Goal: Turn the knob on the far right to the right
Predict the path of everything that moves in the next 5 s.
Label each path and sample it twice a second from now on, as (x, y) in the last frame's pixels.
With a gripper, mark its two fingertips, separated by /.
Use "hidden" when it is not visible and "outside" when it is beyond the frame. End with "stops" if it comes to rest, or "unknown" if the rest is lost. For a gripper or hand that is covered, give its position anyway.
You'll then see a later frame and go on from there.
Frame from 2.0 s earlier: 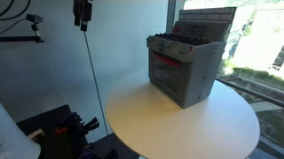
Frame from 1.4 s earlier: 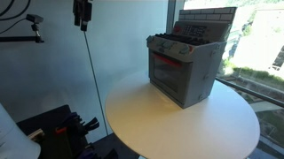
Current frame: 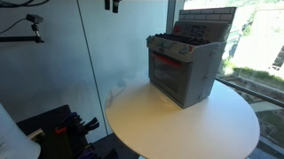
gripper: (114, 13)/(107, 10) (133, 6)/(127, 4) (149, 3)/(143, 2) (161, 6)/(155, 6) (162, 7)/(157, 6) (166, 5)/(161, 4) (178, 5)/(174, 1) (187, 18)/(184, 12) (188, 30)/(185, 23) (185, 39)/(182, 31) (183, 43)/(180, 35)

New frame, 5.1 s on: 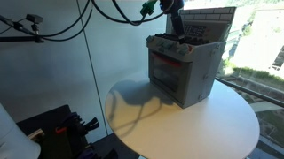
gripper: (183, 43)/(180, 36) (185, 49)/(182, 40) (184, 49)/(180, 40) (183, 48)/(180, 39) (184, 49)/(180, 39) (183, 50)/(180, 40) (183, 50)/(180, 42) (184, 49)/(184, 47) stops

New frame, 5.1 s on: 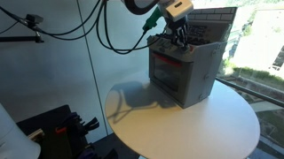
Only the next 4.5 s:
gripper: (184, 49)/(185, 47) (184, 49)/(185, 47) (183, 48)/(185, 46) (185, 39)/(195, 25) (178, 40)/(190, 22) (166, 44)/(176, 28) (155, 45)/(165, 32) (143, 40)/(150, 31) (132, 34)/(137, 29) (116, 27)/(119, 26)

